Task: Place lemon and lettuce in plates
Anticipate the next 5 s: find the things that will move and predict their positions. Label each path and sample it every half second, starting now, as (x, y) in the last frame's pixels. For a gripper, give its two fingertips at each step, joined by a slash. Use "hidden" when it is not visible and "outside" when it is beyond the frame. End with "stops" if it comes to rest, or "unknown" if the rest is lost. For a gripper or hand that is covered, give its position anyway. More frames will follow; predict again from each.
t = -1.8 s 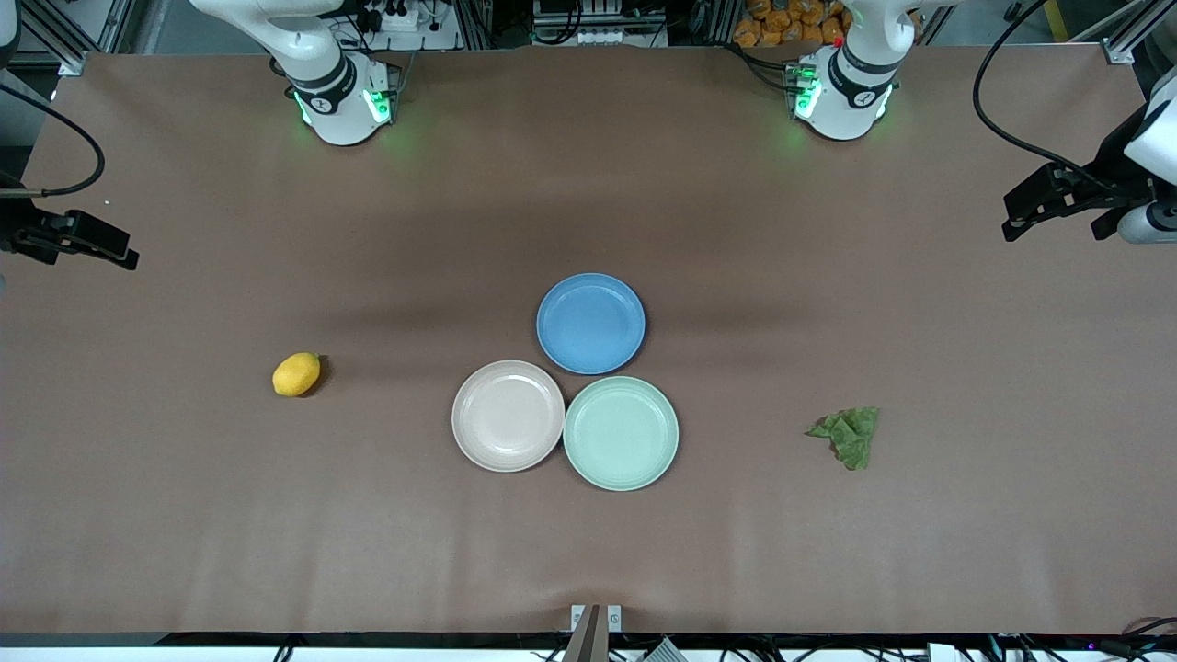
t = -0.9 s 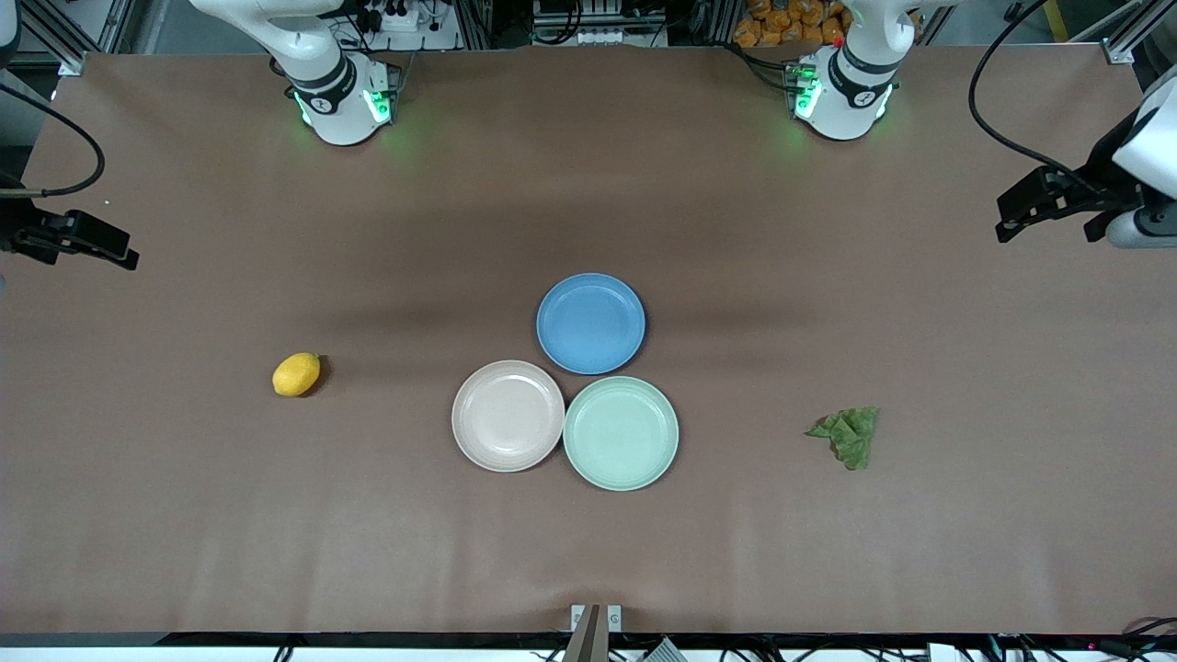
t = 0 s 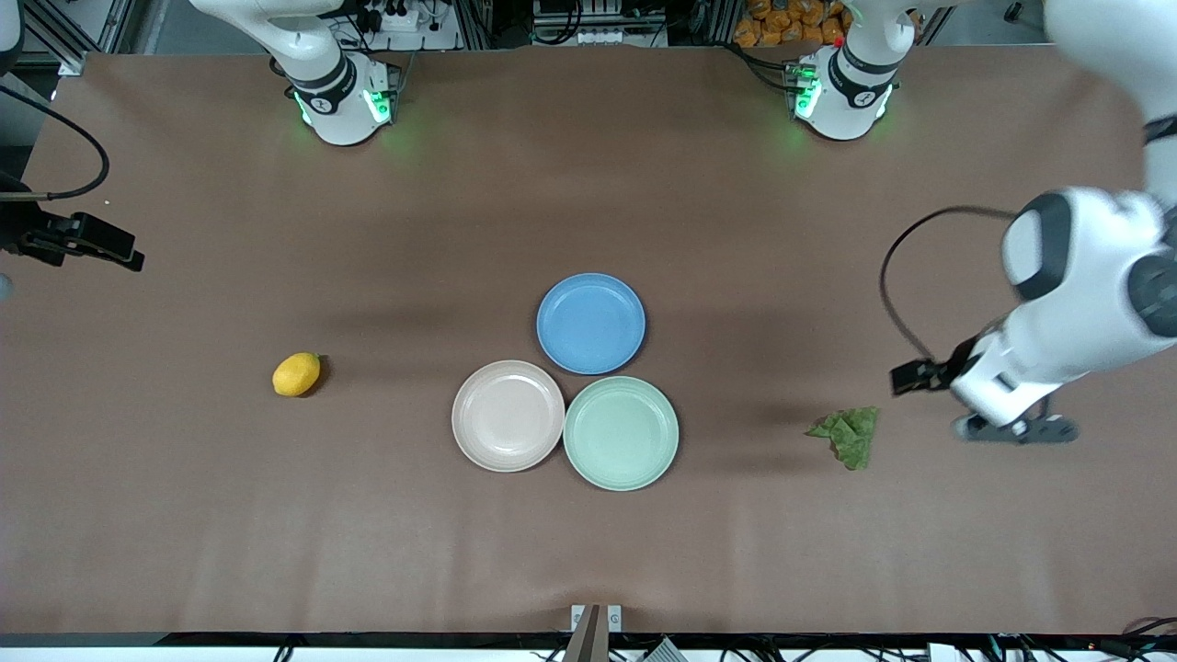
green lettuce leaf: (848, 436) (848, 436) (848, 436) (848, 436) (849, 439) (855, 448) (837, 454) (719, 431) (658, 427) (645, 422) (633, 419)
robot's left gripper: (898, 389)/(958, 391) (834, 423)/(888, 429) (843, 433)/(895, 437) (835, 433)/(884, 438) (835, 438)/(862, 440) (853, 448)/(855, 448) (833, 455)/(835, 455) (714, 426)/(716, 426) (657, 426)/(659, 426) (642, 420)/(644, 420) (638, 420)/(646, 420)
robot's right gripper: (67, 260)/(139, 264) (82, 267)/(152, 271) (115, 291)/(180, 295) (160, 315)/(221, 317) (220, 340)/(274, 342) (249, 360)/(299, 363) (266, 372)/(314, 376) (269, 375)/(316, 380) stops

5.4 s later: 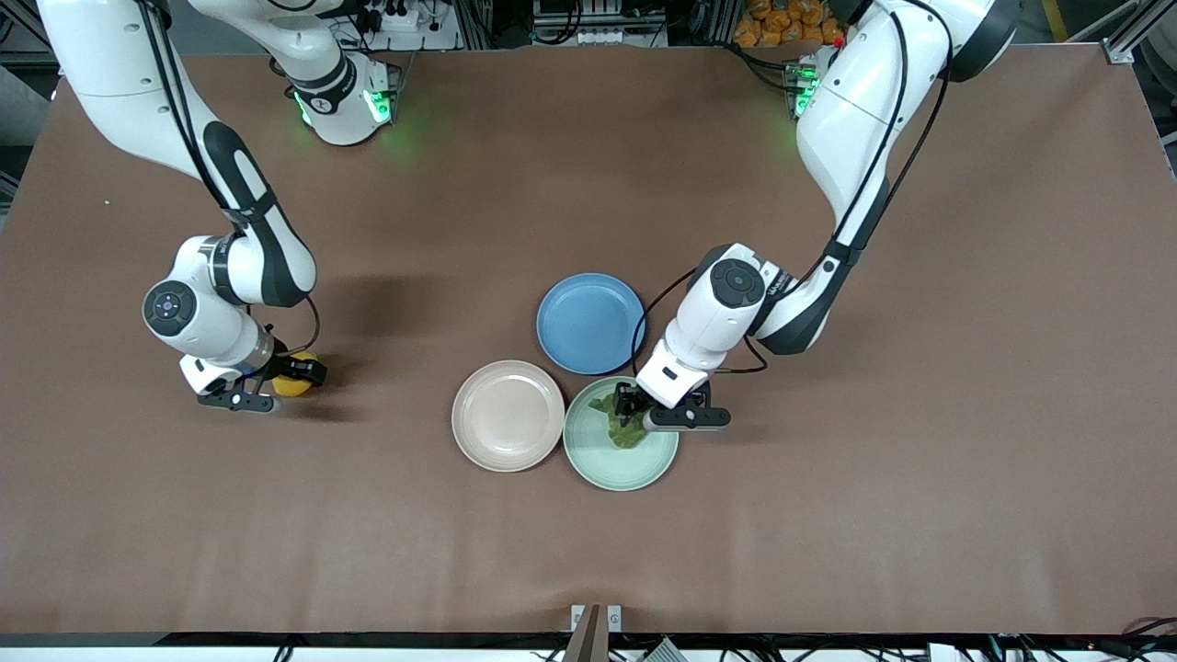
yellow lemon: (296, 375) (294, 377) (297, 382) (321, 388) (379, 396) (445, 399) (483, 400) (497, 401) stops
robot's left gripper: (621, 422)/(654, 422) (638, 436)/(690, 435) (770, 410)/(834, 412) (888, 318)/(964, 315) (966, 266)/(1049, 260) (999, 267)/(1078, 257) (1007, 261)/(1087, 251) (992, 250)/(1072, 247) stops
robot's right gripper: (282, 377)/(319, 381) (284, 378)/(319, 382) (281, 383)/(316, 386) (305, 390)/(340, 394) (368, 395)/(404, 402) (434, 401)/(471, 407) (473, 399)/(510, 402) (490, 400)/(526, 402) (488, 406)/(532, 408) (485, 413)/(532, 415) (463, 415)/(513, 419)

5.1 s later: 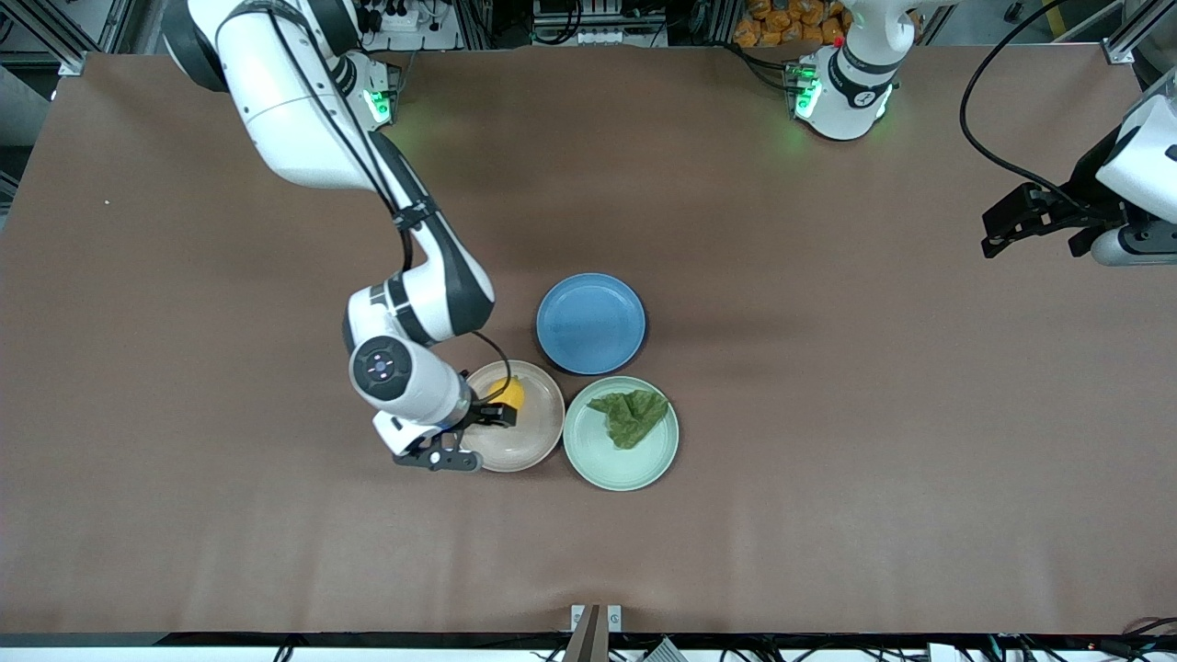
robot's right gripper: (456, 418)/(506, 421) (431, 420)/(481, 422) (360, 424)/(412, 422) (296, 418)/(350, 414) (213, 412)/(272, 412) (149, 356)/(213, 358) (92, 280)/(165, 280) (87, 258)/(162, 257) (86, 258)/(160, 257) (85, 248)/(158, 247) (76, 252)/(150, 252)

